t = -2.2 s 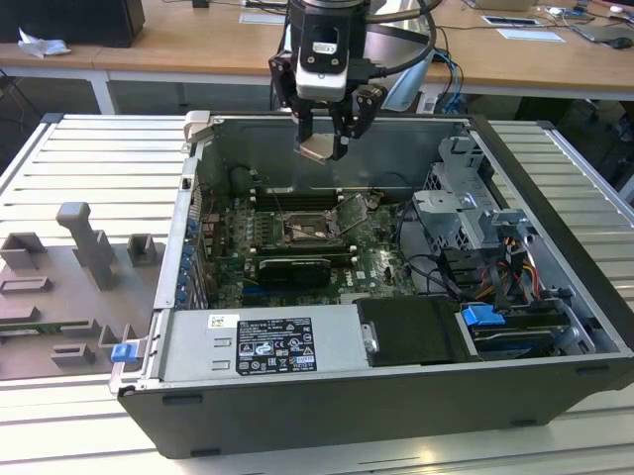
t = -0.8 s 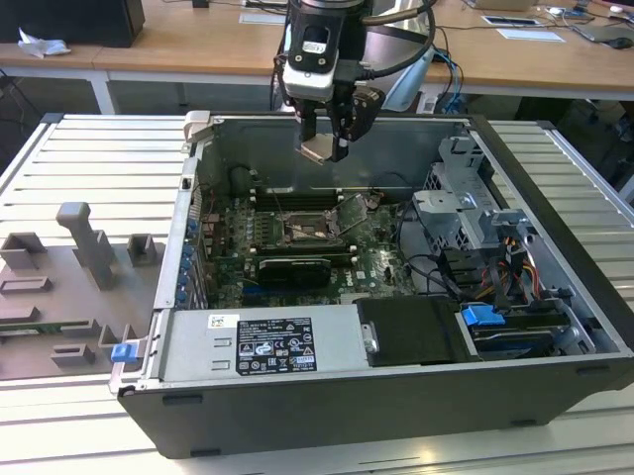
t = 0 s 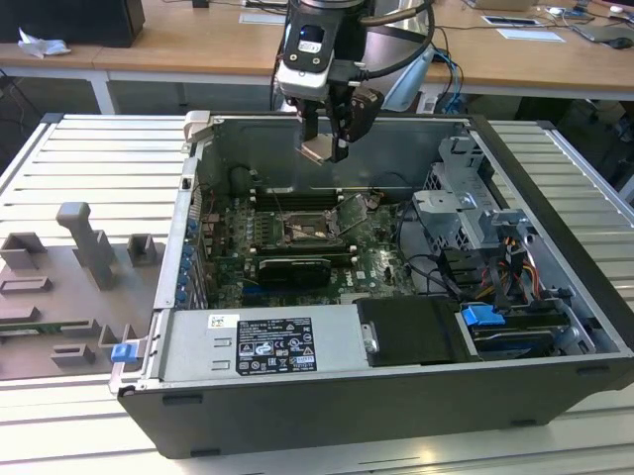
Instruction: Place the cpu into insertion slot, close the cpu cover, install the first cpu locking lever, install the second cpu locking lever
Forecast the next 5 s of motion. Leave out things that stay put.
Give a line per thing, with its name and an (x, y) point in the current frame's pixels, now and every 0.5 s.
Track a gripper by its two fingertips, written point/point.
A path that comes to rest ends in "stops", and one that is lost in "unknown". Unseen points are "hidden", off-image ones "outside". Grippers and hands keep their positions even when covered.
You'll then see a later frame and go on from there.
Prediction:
gripper: (336, 161)/(312, 145) (336, 162)/(312, 145) (336, 162)/(313, 145) (336, 163)/(314, 145) (336, 164)/(316, 145) (335, 167)/(317, 147) (334, 169)/(319, 149) (333, 171)/(321, 150) (333, 173)/(322, 151) stops

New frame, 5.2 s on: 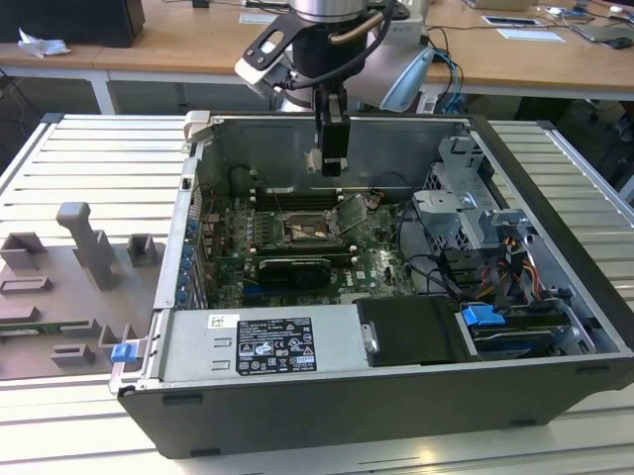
square silver CPU chip: (326, 160) (326, 162) (326, 163) (326, 165) (325, 167) (325, 172) (325, 177) (324, 180) stops
gripper: (330, 177)/(326, 155) (329, 178)/(327, 156) (328, 179)/(329, 158) (327, 181)/(330, 159) (326, 184)/(329, 163) (327, 188)/(326, 166) (326, 192)/(325, 170) (326, 196)/(324, 174) stops

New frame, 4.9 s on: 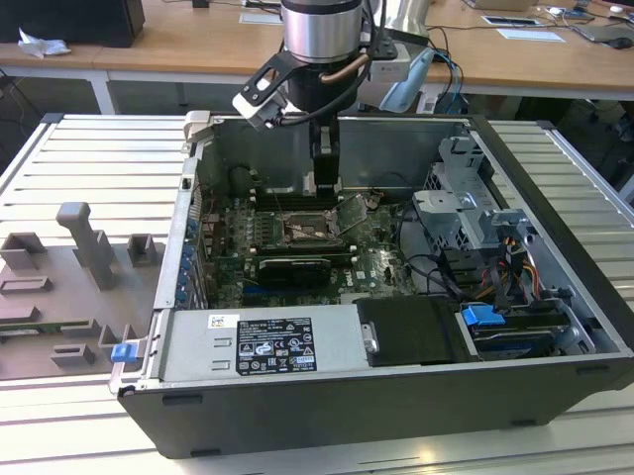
square silver CPU chip: (323, 184) (321, 189) (319, 194) (318, 199) (317, 202) (316, 206) (315, 209) (314, 212) (313, 215) (311, 217) (310, 220)
gripper: (325, 199)/(323, 177) (324, 203)/(322, 181) (323, 207)/(320, 186) (322, 213)/(318, 191) (321, 218)/(318, 196) (321, 220)/(317, 199) (319, 224)/(316, 203) (317, 228)/(314, 206) (315, 230)/(312, 208) stops

